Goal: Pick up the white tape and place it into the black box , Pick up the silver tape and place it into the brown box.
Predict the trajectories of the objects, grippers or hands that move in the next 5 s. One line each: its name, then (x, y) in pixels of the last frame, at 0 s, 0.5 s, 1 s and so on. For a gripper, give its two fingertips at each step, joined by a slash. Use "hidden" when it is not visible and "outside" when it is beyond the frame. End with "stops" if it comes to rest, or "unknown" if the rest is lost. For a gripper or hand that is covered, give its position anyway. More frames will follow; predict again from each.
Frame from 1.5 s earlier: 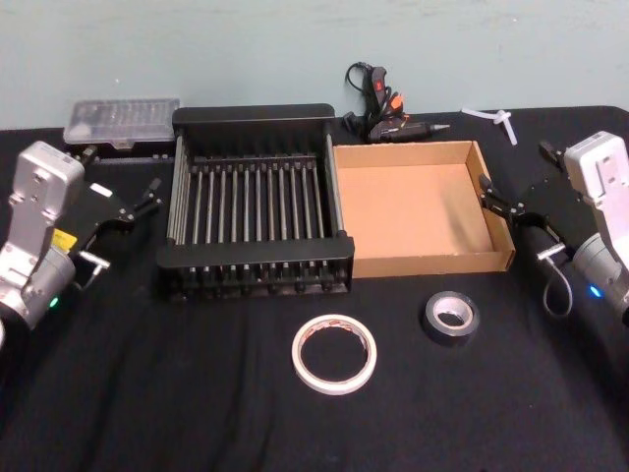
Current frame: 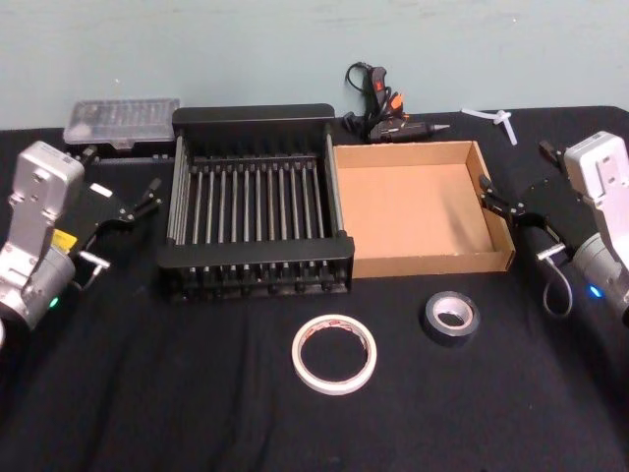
robot's right gripper: (488, 178)/(545, 149) (476, 183)/(531, 156) (459, 203)/(513, 176) (449, 246)/(502, 219) (454, 284)/(507, 257) (462, 309)/(514, 283) (459, 312)/(510, 286) (456, 313)/(507, 288) (454, 308)/(505, 284) stops

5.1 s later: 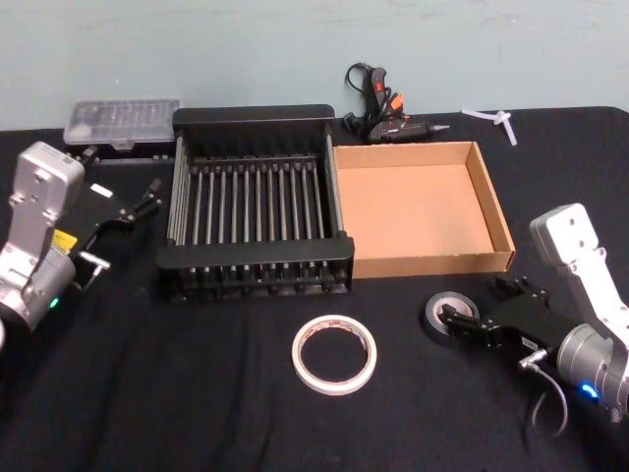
silver tape roll: (451, 319) (454, 318) (456, 317) (457, 316) (455, 302) (453, 265) (457, 212) (450, 197) (439, 192) (431, 199) (427, 209)
robot's right gripper: (452, 310)/(502, 284) (458, 306)/(493, 288) (472, 300)/(483, 294) (474, 300)/(482, 296) (470, 284)/(478, 280) (469, 240)/(477, 236) (477, 184)/(486, 180) (469, 163)/(478, 158) (452, 171)/(460, 166) (442, 179)/(450, 176) (438, 180)/(454, 172)

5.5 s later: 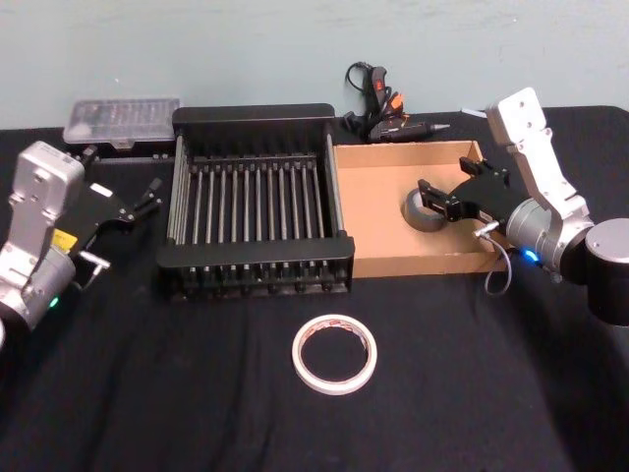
robot's right gripper: (427, 185)/(464, 166) (423, 187)/(471, 164) (424, 195)/(473, 172) (415, 249)/(461, 221) (382, 291)/(424, 256) (350, 314)/(389, 276) (335, 328)/(373, 288) (335, 333)/(371, 292) (333, 338)/(368, 296) (333, 338)/(368, 296) (337, 331)/(363, 302)

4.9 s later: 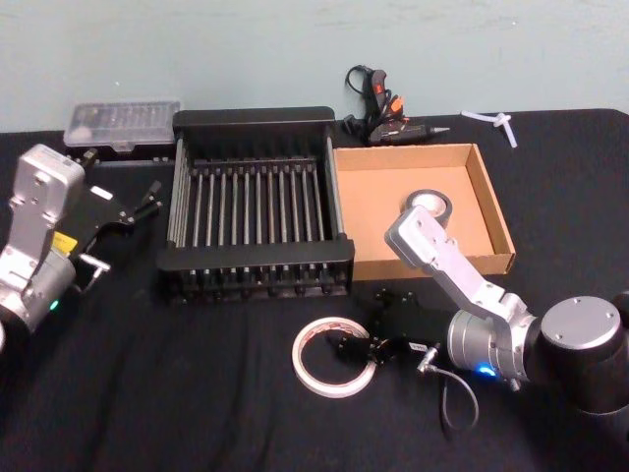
white tape roll: (334, 357) (334, 357) (336, 353) (335, 345) (331, 323) (324, 276) (310, 214) (297, 181) (289, 184) (281, 187) (280, 202)
robot's right gripper: (336, 334)/(364, 300) (345, 323)/(357, 310) (351, 319)/(355, 314) (350, 312)/(354, 307) (348, 290)/(353, 285) (344, 245)/(349, 240) (335, 174)/(340, 169) (315, 142)/(320, 137) (296, 155)/(301, 150) (294, 160)/(299, 156) (289, 162)/(301, 152)

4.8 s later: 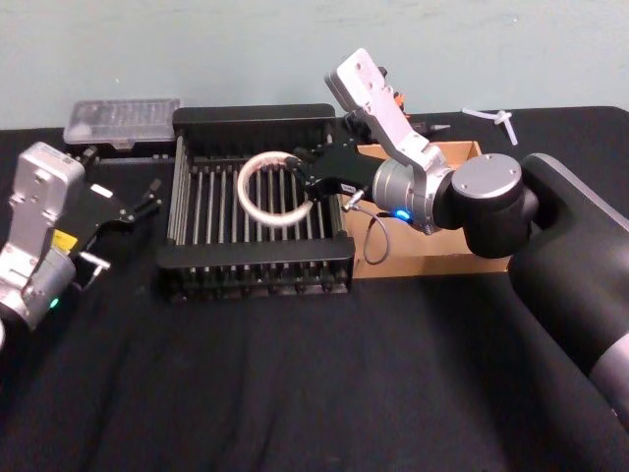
white tape roll: (276, 189) (286, 222) stops
robot's right gripper: (293, 160)/(299, 155) (282, 167)/(306, 147) (275, 173)/(314, 139) (302, 158)/(346, 123) (360, 170)/(408, 136) (404, 202)/(455, 168) (418, 218)/(468, 181) stops

